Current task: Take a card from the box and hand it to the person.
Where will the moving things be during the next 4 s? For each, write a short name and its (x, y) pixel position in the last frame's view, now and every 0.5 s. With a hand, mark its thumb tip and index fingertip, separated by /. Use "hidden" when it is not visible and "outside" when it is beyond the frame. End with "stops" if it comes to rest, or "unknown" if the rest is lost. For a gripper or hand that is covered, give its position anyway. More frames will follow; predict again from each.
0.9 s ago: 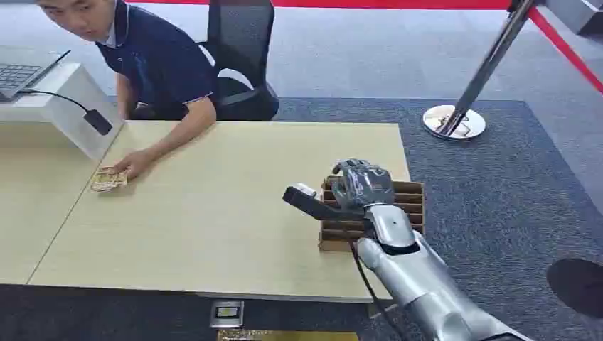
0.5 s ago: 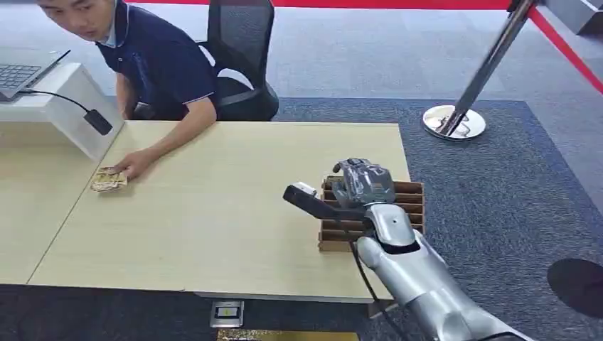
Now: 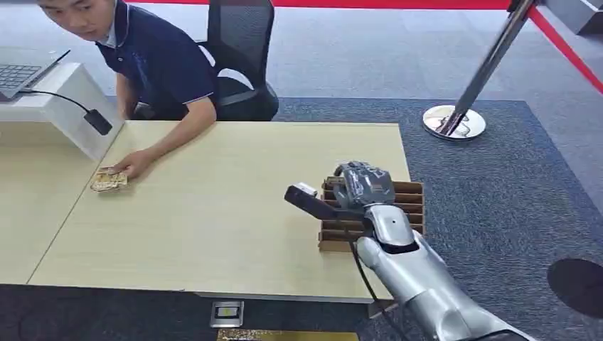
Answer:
small card: (338, 182) (338, 182) (339, 179) (334, 173) hidden hidden hidden hidden (190, 181)
right robot hand: (335, 186)/(335, 173) (334, 187)/(335, 173) (336, 183)/(337, 173) (328, 175)/(328, 168) (272, 170)/(269, 163) (229, 161)/(224, 154) (219, 167)/(214, 160) (208, 174)/(204, 166) (193, 182)/(189, 174)
human hand on the left: (109, 171)/(115, 180) (109, 171)/(115, 180) (109, 171)/(115, 180) (109, 170)/(115, 179) (107, 170)/(115, 178) (108, 160)/(115, 170) (152, 159)/(151, 168) (186, 160)/(179, 168) (183, 171)/(177, 181)

